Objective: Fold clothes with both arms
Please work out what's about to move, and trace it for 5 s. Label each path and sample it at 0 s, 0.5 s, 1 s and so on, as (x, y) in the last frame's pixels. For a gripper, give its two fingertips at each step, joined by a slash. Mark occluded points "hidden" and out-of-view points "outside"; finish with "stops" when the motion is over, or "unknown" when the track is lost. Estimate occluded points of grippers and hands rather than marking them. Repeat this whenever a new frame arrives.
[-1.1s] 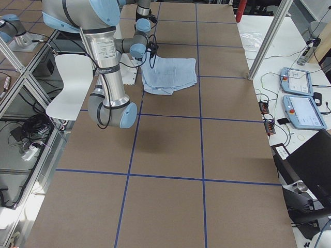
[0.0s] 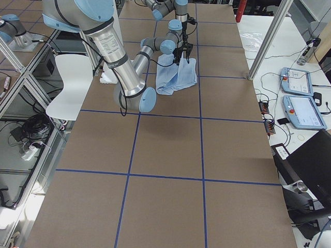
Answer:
robot's left gripper: (182, 47)/(182, 47) (188, 50)/(188, 50) (190, 52)/(190, 52) (191, 52)/(191, 52) (193, 47)/(197, 49) (193, 40)/(197, 44) (196, 26)/(199, 30) (197, 10)/(197, 15) outside outside/(194, 1) outside
robot's right gripper: (178, 65)/(178, 65) (187, 70)/(187, 71) (190, 74)/(190, 74) (192, 72)/(192, 72) (200, 73)/(198, 78) (203, 76)/(201, 86) (206, 92)/(210, 102) (208, 106)/(213, 118) (205, 115)/(210, 128) (202, 123)/(205, 137) (198, 131)/(198, 147)

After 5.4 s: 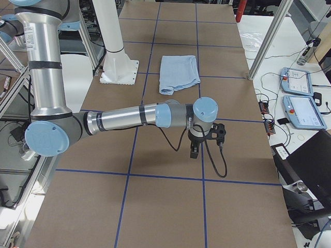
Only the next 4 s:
robot's right gripper: (193, 139)/(192, 156) (181, 153)/(180, 171) (179, 163)/(180, 182) (180, 164)/(181, 183) (180, 161)/(181, 180) stops

